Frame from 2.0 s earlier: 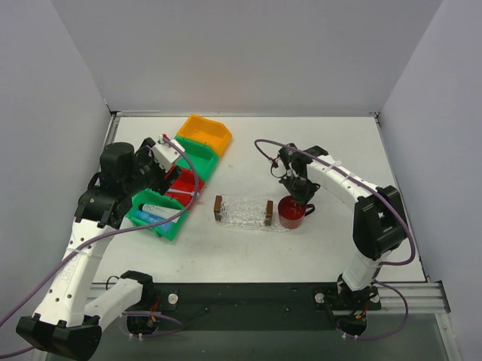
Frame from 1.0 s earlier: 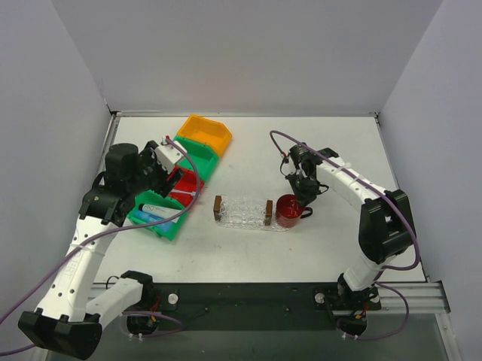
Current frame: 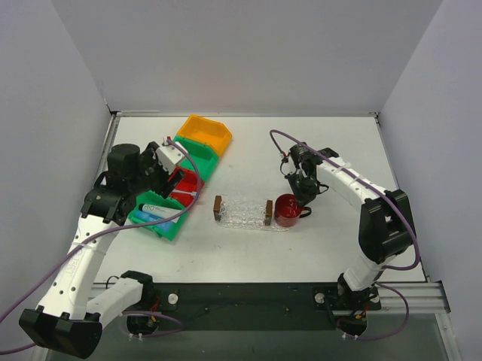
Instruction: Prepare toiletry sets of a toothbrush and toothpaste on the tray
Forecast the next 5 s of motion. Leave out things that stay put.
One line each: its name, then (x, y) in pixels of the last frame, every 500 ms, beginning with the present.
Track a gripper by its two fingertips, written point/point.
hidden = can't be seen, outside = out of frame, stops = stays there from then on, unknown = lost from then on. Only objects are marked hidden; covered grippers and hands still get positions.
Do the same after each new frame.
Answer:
robot's left gripper: (164, 162)/(179, 178) (164, 162)/(179, 178) (164, 162)/(179, 178) (166, 166)/(181, 181) (167, 171)/(182, 190) (166, 200)/(179, 220) (165, 202)/(181, 218) (168, 205)/(184, 221) (167, 206)/(182, 220) stops
robot's right gripper: (298, 207)/(300, 206) (297, 206)/(300, 205) (295, 206)/(302, 203) (294, 183)/(306, 179) (294, 189)/(310, 181) (293, 196)/(307, 186) stops

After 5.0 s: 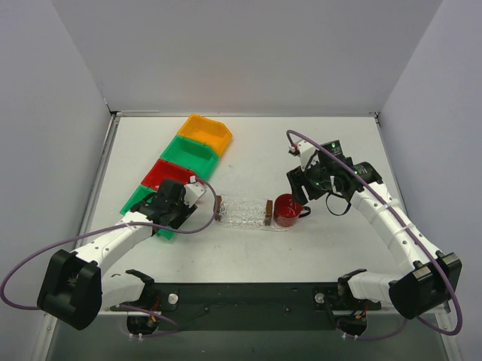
white toothpaste tube: hidden hidden hidden hidden (164, 206) (164, 206) (163, 205) (160, 203) hidden hidden (196, 176)
robot's left gripper: (169, 209)/(179, 219) (170, 211)/(177, 218) (173, 212)/(174, 214) (173, 212)/(173, 212) (166, 191)/(166, 191) (161, 189)/(161, 189) (157, 189)/(161, 192) (157, 193)/(160, 195) (157, 197)/(157, 197) (161, 179)/(161, 179) (187, 170)/(187, 170)

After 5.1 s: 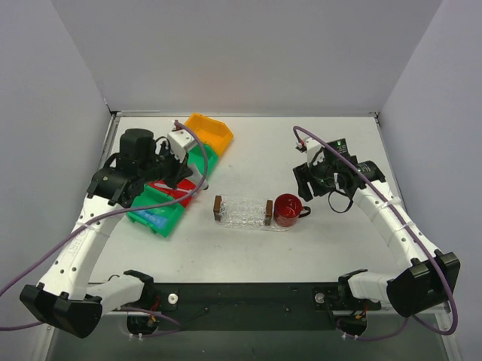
white toothpaste tube: (196, 176) (218, 184) (224, 189) (225, 191) (226, 192) (227, 194) (228, 196) stops
robot's left gripper: (192, 171)/(192, 171) (218, 180)/(218, 180) (223, 183)/(223, 183) (226, 185)/(226, 185) (227, 186)/(227, 186) (227, 188)/(227, 188) (228, 191)/(228, 191) stops

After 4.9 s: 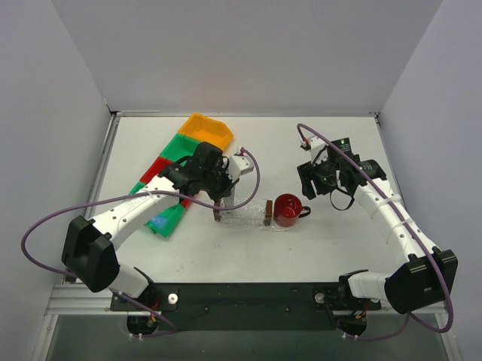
robot's left gripper: (230, 193)/(230, 193) (229, 194)/(229, 194) (228, 192)/(230, 197) (224, 187)/(232, 199) (212, 174)/(222, 188) (160, 173)/(174, 183) (151, 196)/(162, 207) (156, 205)/(159, 219) (161, 206)/(161, 220) (165, 208)/(163, 221) (166, 210)/(162, 223)

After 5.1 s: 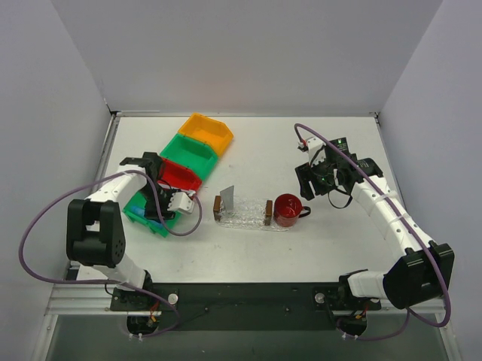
blue toothpaste tube: (149, 217) (148, 216) (148, 216) (148, 215) (149, 213) (151, 207) (154, 196) (162, 181) (178, 161) (205, 176) (217, 184)
robot's left gripper: (166, 210)/(161, 222) (165, 209)/(159, 221) (164, 210)/(158, 221) (163, 214)/(156, 225) (161, 218)/(158, 223) (160, 216)/(160, 216) (162, 201)/(162, 201) (173, 183)/(173, 183) (182, 157)/(182, 157) (205, 167)/(205, 167) (217, 174)/(217, 174)
robot's right gripper: (302, 194)/(317, 186) (302, 194)/(317, 186) (302, 194)/(317, 186) (302, 194)/(317, 186) (302, 195)/(316, 187) (302, 195)/(316, 187) (302, 195)/(316, 187) (301, 195)/(315, 187) (283, 183)/(297, 170) (245, 188)/(252, 169) (230, 196)/(235, 175)

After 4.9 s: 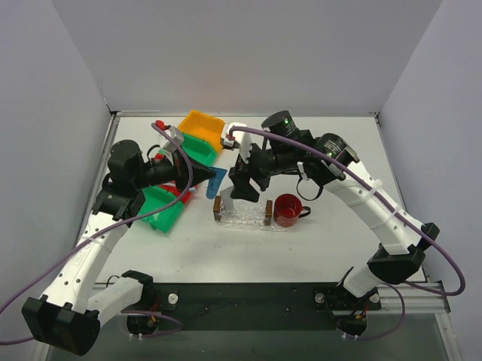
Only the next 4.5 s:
blue toothpaste tube: (215, 183) (221, 191) (224, 197) (227, 199) (239, 193) (260, 190) (257, 189) (251, 191) (247, 193) (245, 194)
robot's left gripper: (215, 172)/(215, 172) (224, 183)/(224, 183) (225, 186)/(225, 186) (225, 185)/(225, 188) (218, 177)/(221, 193) (191, 161)/(203, 175) (169, 153)/(186, 163) stops
robot's right gripper: (231, 196)/(236, 175) (226, 196)/(232, 176) (226, 190)/(228, 183) (227, 190)/(227, 186) (240, 187)/(241, 185) (262, 182)/(263, 180) (257, 185)/(259, 182) (251, 184)/(253, 182) (246, 186)/(247, 184) (244, 188)/(246, 185)

